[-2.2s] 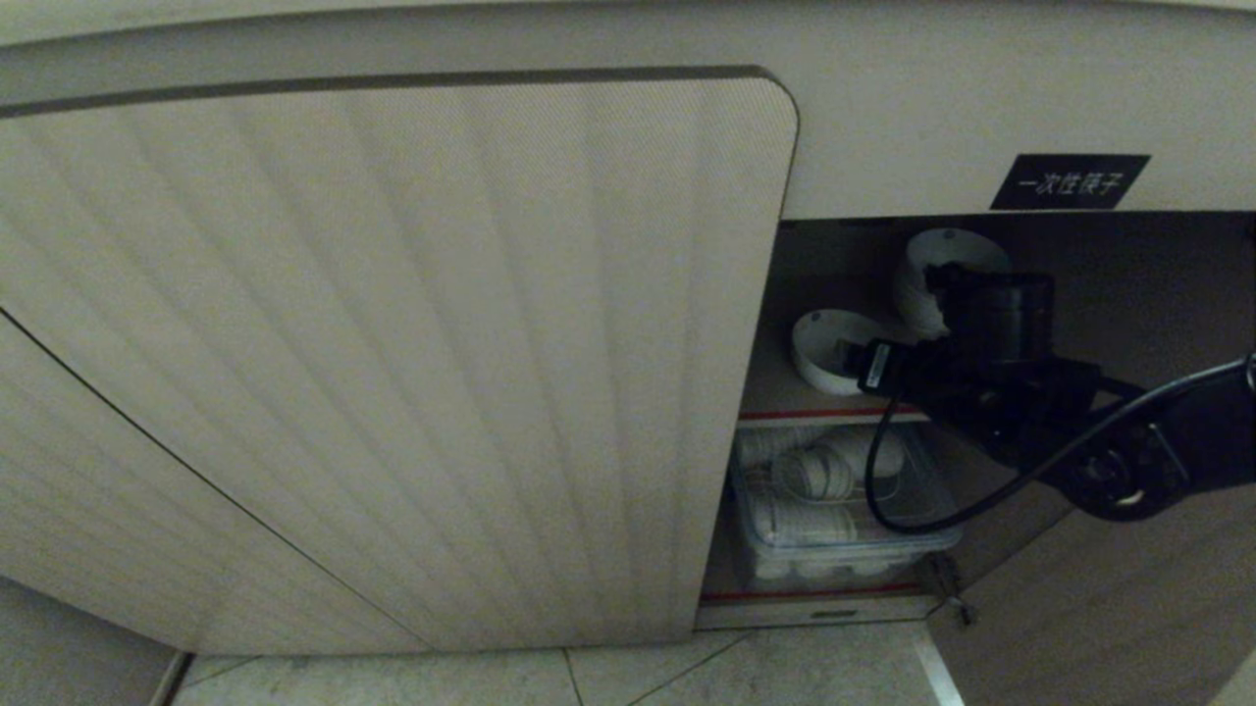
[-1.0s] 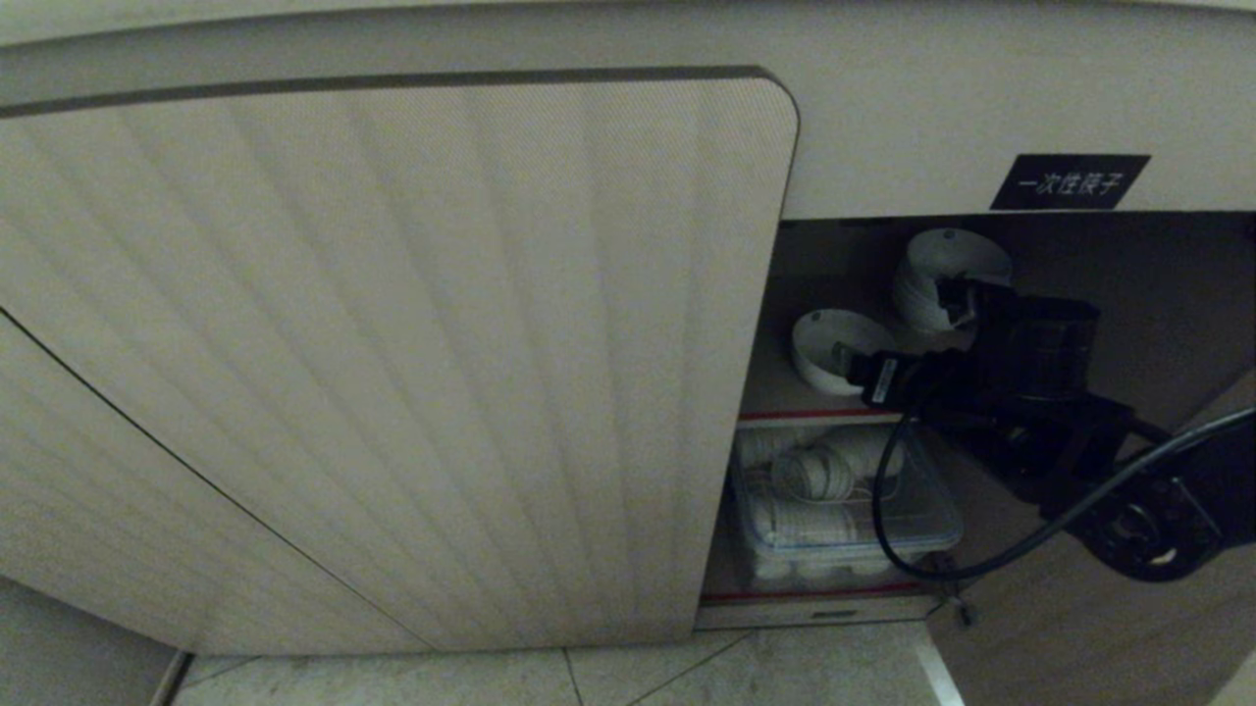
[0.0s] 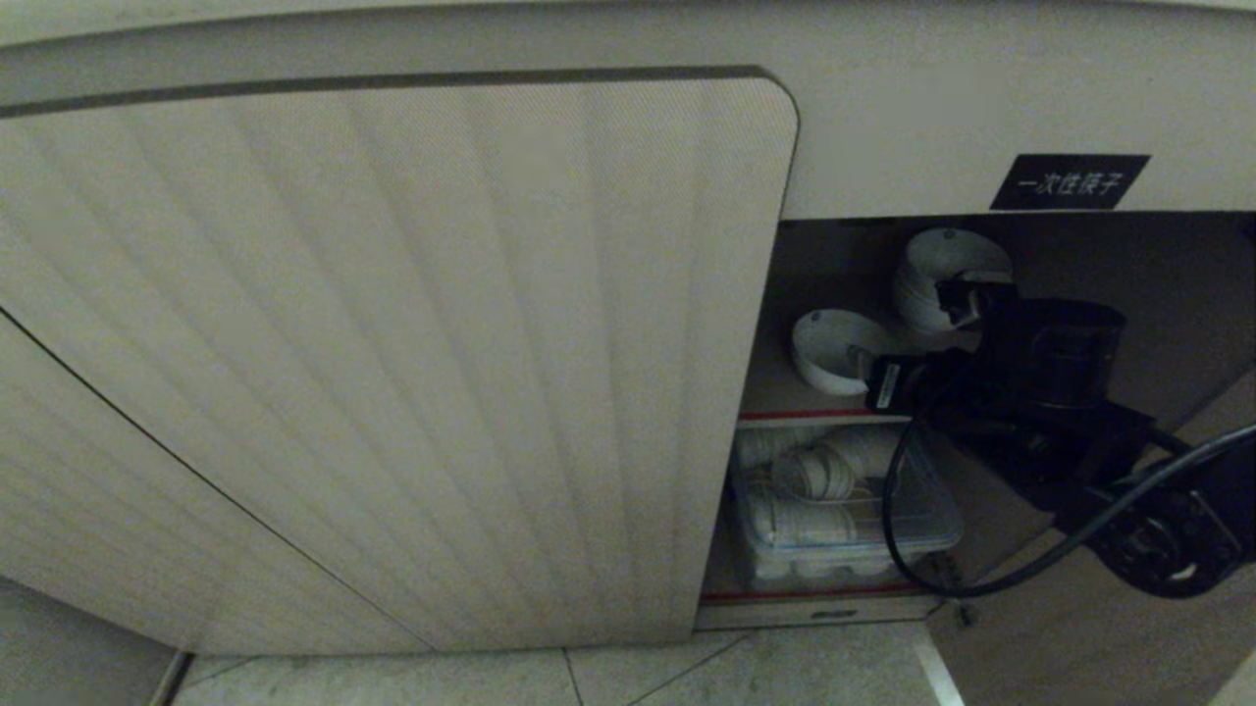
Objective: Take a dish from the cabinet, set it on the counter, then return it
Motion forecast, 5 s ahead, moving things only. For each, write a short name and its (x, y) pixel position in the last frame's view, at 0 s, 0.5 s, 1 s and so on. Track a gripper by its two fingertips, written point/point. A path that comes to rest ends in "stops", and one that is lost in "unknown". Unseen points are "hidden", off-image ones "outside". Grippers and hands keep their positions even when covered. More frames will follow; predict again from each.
robot's right gripper: (853, 350)/(907, 351) (880, 348)/(883, 348) (890, 354)/(893, 354) (915, 369)/(919, 369) (948, 394)/(951, 394) (971, 436)/(975, 436) (990, 472)/(994, 471) (1003, 498)/(1007, 497) (1014, 537)/(1017, 536) (1034, 568)/(1038, 567) (1057, 592)/(1060, 591)

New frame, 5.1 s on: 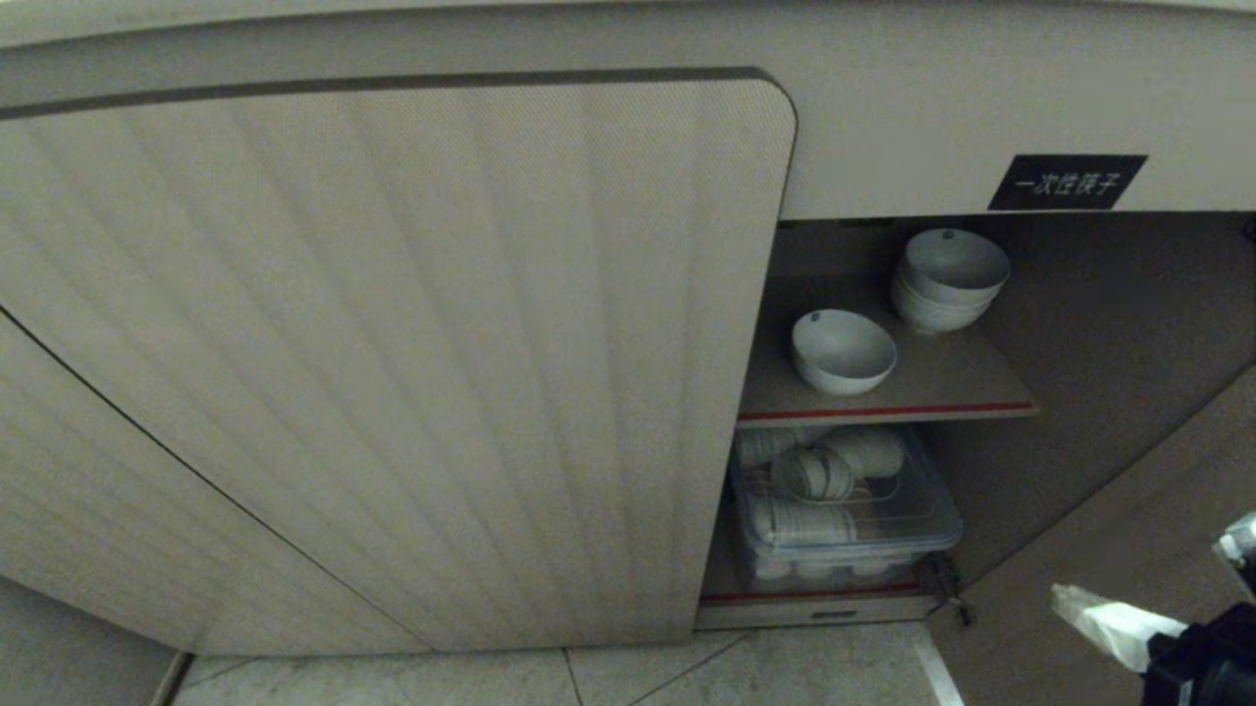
ribbed beige cabinet door: (1148, 588) (1148, 588) (1148, 588) (1148, 588) (1148, 588) (1148, 588) (1148, 588) (1148, 588) (1148, 588) (1141, 562) (1126, 490)
robot's right gripper: (1060, 597)/(1064, 595) (1095, 625)/(1099, 624) (1126, 652)/(1130, 651) (1160, 674)/(1163, 672) outside outside outside stops

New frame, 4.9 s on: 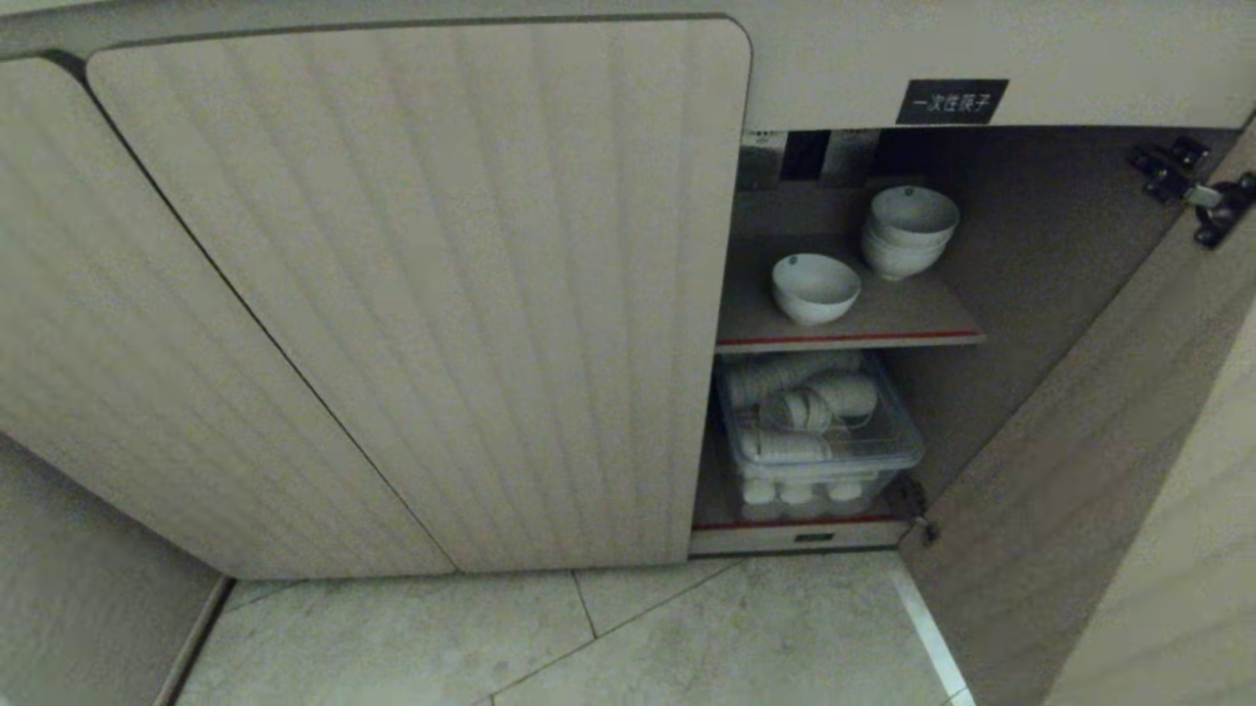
ribbed beige cabinet door: (1127, 500) (1121, 425) (1111, 391) (1105, 371) (1105, 371) (1105, 371) (1105, 371) (1100, 368) (1090, 361) (1080, 354) (1069, 348)

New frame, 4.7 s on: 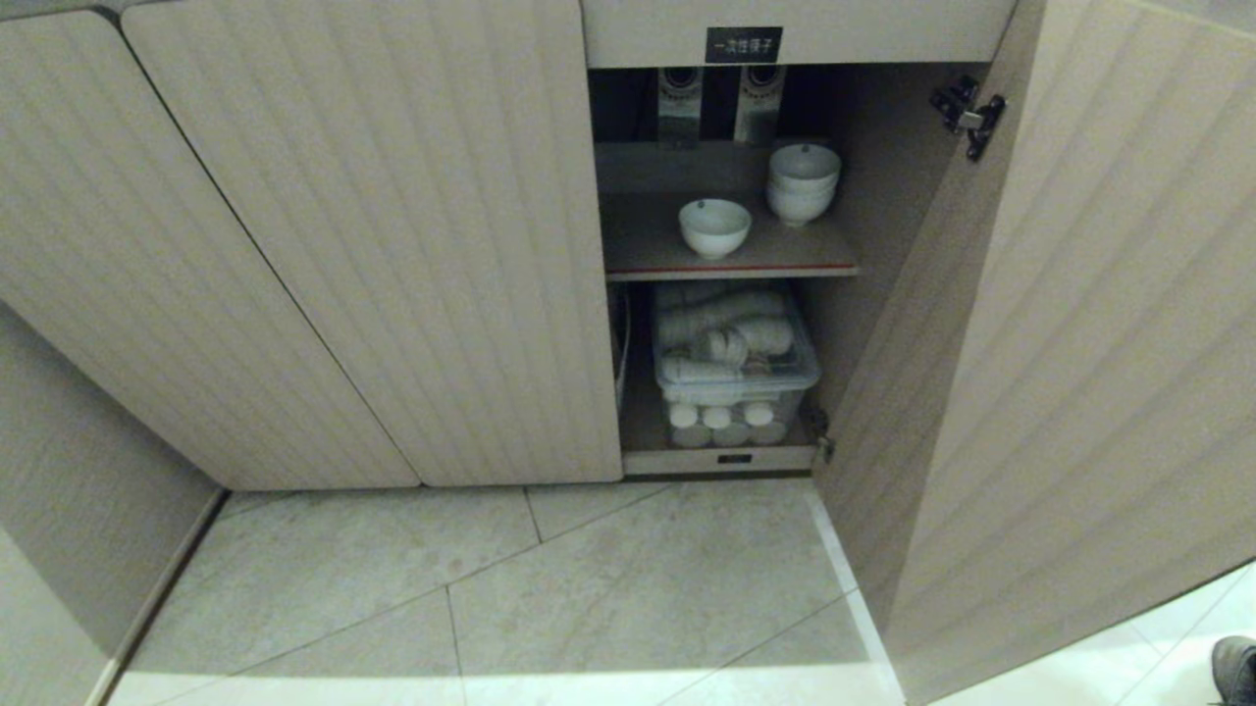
ribbed beige cabinet door: (1075, 351) (1063, 345) (1051, 339) (1040, 333) stops
robot's right gripper: outside outside outside outside outside outside outside outside outside (1246, 456)/(1250, 455) (1224, 447)/(1227, 446)

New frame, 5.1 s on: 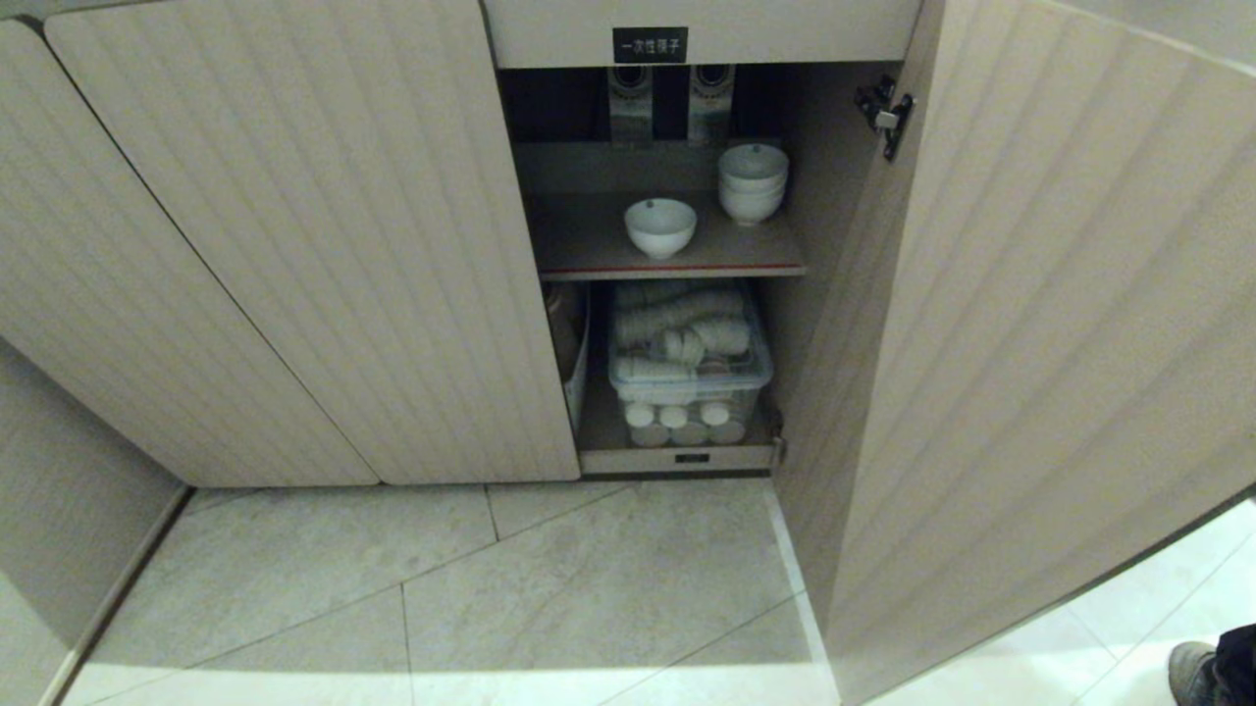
ribbed beige cabinet door: (1038, 331) (1032, 328) (1027, 325) (1010, 316) (980, 306) (931, 305) (857, 304) (787, 296) (741, 276) (706, 257) (695, 244)
robot's right gripper: (1217, 447)/(1220, 446) (1177, 444)/(1179, 443) (1128, 411)/(1131, 411) (1068, 392)/(1070, 392) (1000, 358)/(1003, 357) (932, 328)/(935, 327) (875, 292)/(878, 292) (825, 269)/(828, 269) (782, 231)/(785, 231) (759, 204)/(762, 204) (743, 183)/(746, 183)

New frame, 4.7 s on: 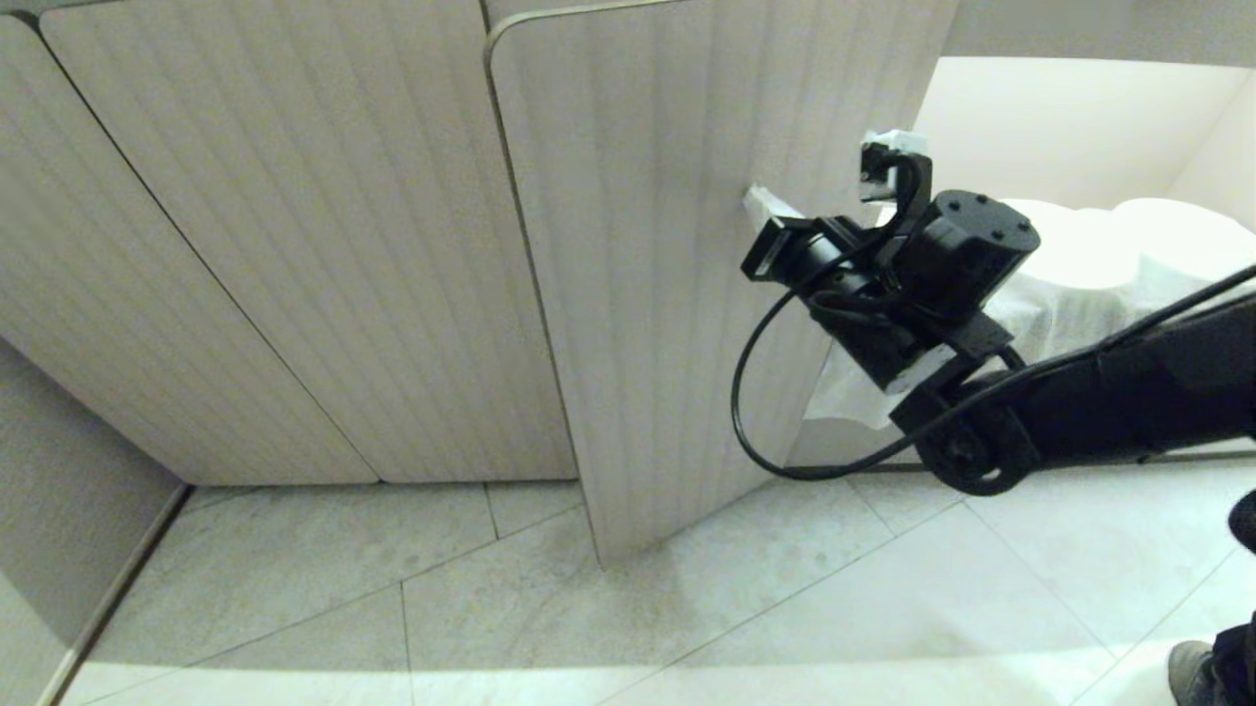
ribbed beige cabinet door: (697, 249) (693, 240) (698, 232) (703, 226) stops
robot's right gripper: (750, 197)/(752, 197) (742, 178)/(745, 178) (758, 163)/(761, 163) (759, 166)/(762, 166) (764, 169)/(767, 170) (772, 179)/(774, 180) (795, 216)/(798, 216) (849, 290)/(853, 290) (955, 367)/(959, 367) (1053, 447)/(1057, 447) (1150, 608)/(1154, 608)

